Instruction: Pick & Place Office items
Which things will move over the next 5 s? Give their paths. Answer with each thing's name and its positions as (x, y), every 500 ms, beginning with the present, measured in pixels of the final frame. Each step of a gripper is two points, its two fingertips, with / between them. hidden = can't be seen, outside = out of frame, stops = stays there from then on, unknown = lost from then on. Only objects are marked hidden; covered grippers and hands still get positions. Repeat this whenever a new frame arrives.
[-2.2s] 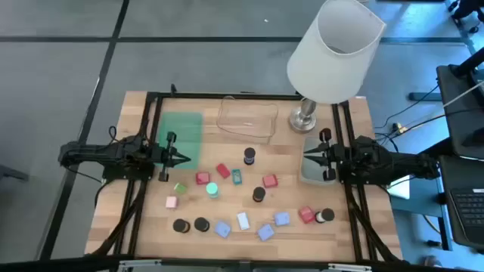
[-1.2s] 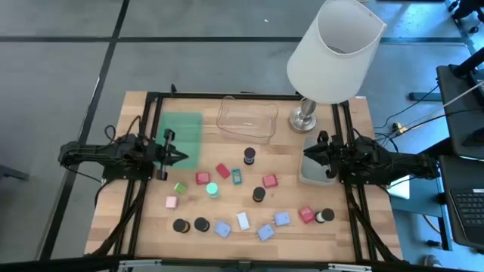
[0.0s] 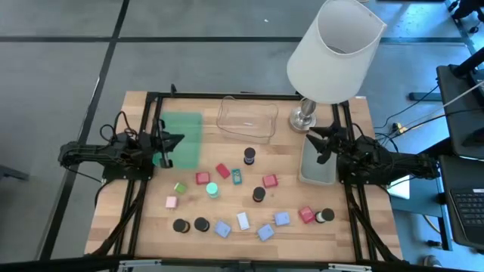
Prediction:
robot's left gripper: (185, 135)/(185, 135) (178, 124)/(180, 131) (191, 119)/(194, 128) (212, 121)/(217, 130) (231, 140)/(232, 150) (247, 142)/(249, 152) (248, 146)/(251, 158) (247, 146)/(250, 159) (250, 146)/(253, 158) stops
robot's right gripper: (307, 134)/(310, 127) (312, 127)/(317, 119) (303, 127)/(310, 118) (294, 137)/(298, 126) (291, 139)/(295, 128) (290, 140)/(294, 129) (289, 145)/(293, 134) stops

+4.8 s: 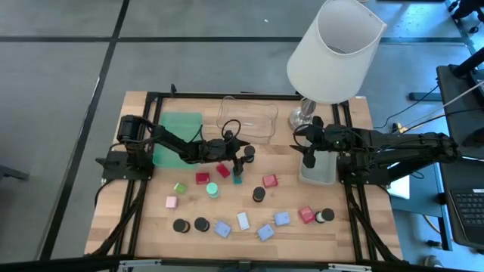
dark blue bottle with black cap: (250, 154) (250, 153) (234, 132) (205, 133) (180, 133) (174, 129) stops
robot's left gripper: (250, 145)/(254, 156) (252, 145)/(255, 154) (232, 124)/(238, 132) (185, 121)/(194, 124) (174, 125)/(184, 127) (165, 121)/(175, 122) (166, 120)/(177, 120) (176, 113)/(189, 117) (216, 157)/(216, 170) (217, 177)/(214, 191) (218, 179)/(216, 193)

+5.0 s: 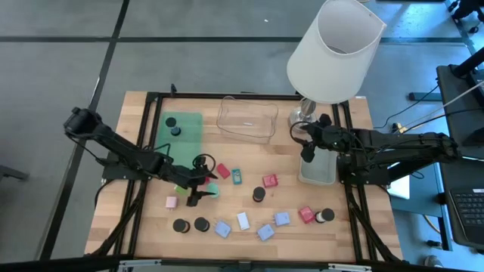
mint green bottle: (213, 190) (213, 190) (214, 187) (216, 173) (203, 137) (189, 130) stops
robot's left gripper: (218, 179)/(216, 193) (215, 183)/(212, 197) (215, 179)/(213, 191) (219, 166)/(220, 176) (196, 129)/(203, 136) (183, 123)/(191, 126) (181, 123)/(189, 126) (181, 123)/(190, 125) (180, 119)/(191, 123) (210, 137)/(216, 146) (223, 167)/(224, 180)

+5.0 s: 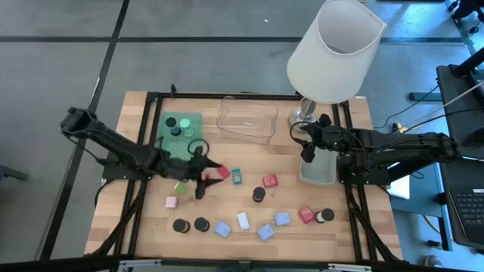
blue-based bottle with black cap: (202, 224) (202, 224) hidden hidden hidden hidden hidden hidden hidden (204, 241) (233, 199)
robot's left gripper: (223, 167)/(224, 180) (232, 175)/(233, 189) (225, 202)/(224, 221) (206, 217)/(203, 236) (202, 215)/(200, 234) (197, 234)/(185, 249) (196, 252)/(180, 261) (197, 250)/(181, 254) (194, 248)/(185, 251) (214, 231)/(208, 236) (234, 188)/(234, 197)

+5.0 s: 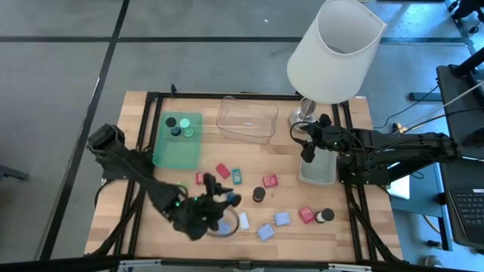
blue-based bottle with black cap: (233, 199) (244, 179) (252, 158) (255, 152) (259, 156) (262, 154) (263, 154) (264, 153) (264, 153) (265, 139) (267, 133)
robot's left gripper: (234, 188)/(234, 197) (243, 173)/(245, 182) (251, 152)/(253, 161) (256, 153)/(257, 161) (259, 152)/(261, 161) (265, 151)/(266, 159) (266, 150)/(268, 159) (267, 150)/(268, 159) (267, 149)/(269, 158) (259, 136)/(262, 151) (256, 137)/(257, 150)
robot's right gripper: (294, 138)/(300, 128) (292, 137)/(298, 130) (292, 132)/(299, 129) (273, 160)/(271, 149) (267, 164)/(267, 148) (266, 162)/(267, 142) (263, 161)/(264, 142) (263, 157)/(264, 142) (263, 155)/(264, 144) (270, 138)/(273, 129) (279, 129)/(279, 122)

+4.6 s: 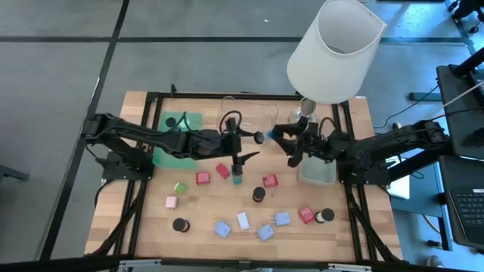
blue-based bottle with black cap: (265, 136) (267, 132) (268, 128) (263, 130) (264, 131) (264, 131) (253, 142) (242, 152) (231, 162) (202, 147) (186, 135)
robot's left gripper: (257, 136)/(259, 152) (256, 134)/(258, 148) (260, 127)/(264, 142) (258, 119)/(263, 135) (258, 124)/(263, 140) (257, 124)/(262, 137) (247, 112)/(254, 123) (224, 123)/(227, 131) (222, 155)/(222, 166) (178, 153)/(181, 162) (165, 141)/(170, 150)
robot's right gripper: (273, 134)/(275, 126) (281, 128)/(281, 121) (286, 123)/(284, 115) (278, 129)/(277, 118) (278, 129)/(278, 119) (279, 131)/(278, 119) (270, 139)/(275, 120) (278, 149)/(284, 132) (278, 147)/(284, 130) stops

